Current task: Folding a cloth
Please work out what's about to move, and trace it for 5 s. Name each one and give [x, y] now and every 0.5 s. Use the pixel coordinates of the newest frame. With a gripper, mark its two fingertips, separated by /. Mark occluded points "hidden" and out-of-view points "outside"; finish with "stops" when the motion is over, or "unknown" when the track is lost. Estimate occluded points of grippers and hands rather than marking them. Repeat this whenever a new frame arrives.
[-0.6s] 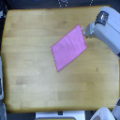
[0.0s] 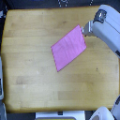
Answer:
pink cloth: [69, 48] [69, 48] [69, 48] [69, 48] [69, 47] [70, 47] [71, 46] [72, 45] [72, 45] [70, 46] [66, 49]
robot gripper: [85, 36]/[97, 37] [82, 35]/[93, 35] [78, 33]/[89, 34] [79, 36]/[88, 37] [80, 37]/[87, 38] [81, 36]/[87, 37] [82, 35]/[86, 36] [83, 34]/[85, 35] [84, 35]/[85, 35] [79, 34]/[80, 34] [68, 38]/[70, 38]

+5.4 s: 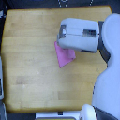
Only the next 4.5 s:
pink cloth: [65, 51] [64, 52] [63, 53] stops
robot gripper: [61, 46]/[63, 46] [57, 53]/[58, 53] [56, 55]/[60, 55] [56, 53]/[61, 53] [56, 48]/[63, 49] [56, 43]/[65, 44] [61, 32]/[72, 33] [72, 25]/[85, 26] [86, 24]/[100, 25] [94, 30]/[107, 32]

